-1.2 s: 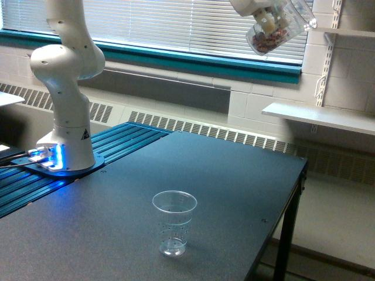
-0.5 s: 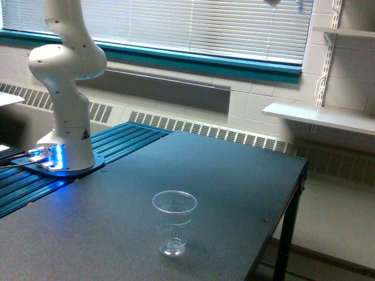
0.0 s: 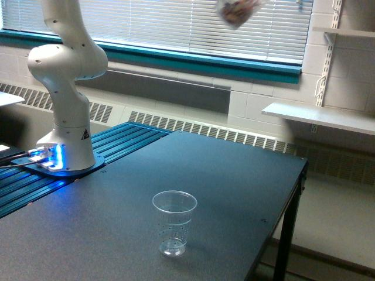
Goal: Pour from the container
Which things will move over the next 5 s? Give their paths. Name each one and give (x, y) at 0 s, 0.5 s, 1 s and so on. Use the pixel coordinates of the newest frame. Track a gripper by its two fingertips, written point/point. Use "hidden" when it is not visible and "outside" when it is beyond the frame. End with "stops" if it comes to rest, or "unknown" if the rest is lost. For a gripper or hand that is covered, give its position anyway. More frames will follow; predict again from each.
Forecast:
clear plastic container: (249, 0) (196, 22) (169, 74) (162, 102) (157, 129) (163, 145) (162, 154) (163, 157) (169, 157) (173, 155) (170, 155)
red and white wrapped candies: (237, 12) (184, 38) (154, 94) (153, 115) (151, 138) (156, 150) (156, 155) (159, 156) (166, 154) stops
gripper: outside (195, 21)/(198, 22) (164, 81)/(168, 81) (156, 110)/(160, 110) (151, 133)/(155, 133) (157, 147)/(160, 147) (157, 154)/(161, 155) (158, 155)/(161, 155) (165, 154)/(168, 154) (170, 150)/(173, 150) (169, 149)/(172, 149)

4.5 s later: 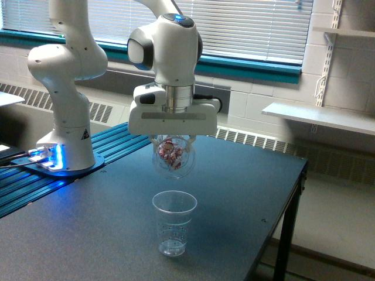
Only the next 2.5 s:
clear plastic container: (173, 155) (170, 155) (166, 155) (167, 153) stops
red and white wrapped candies: (171, 153) (168, 152) (166, 152) (167, 153) (168, 177) (170, 245)

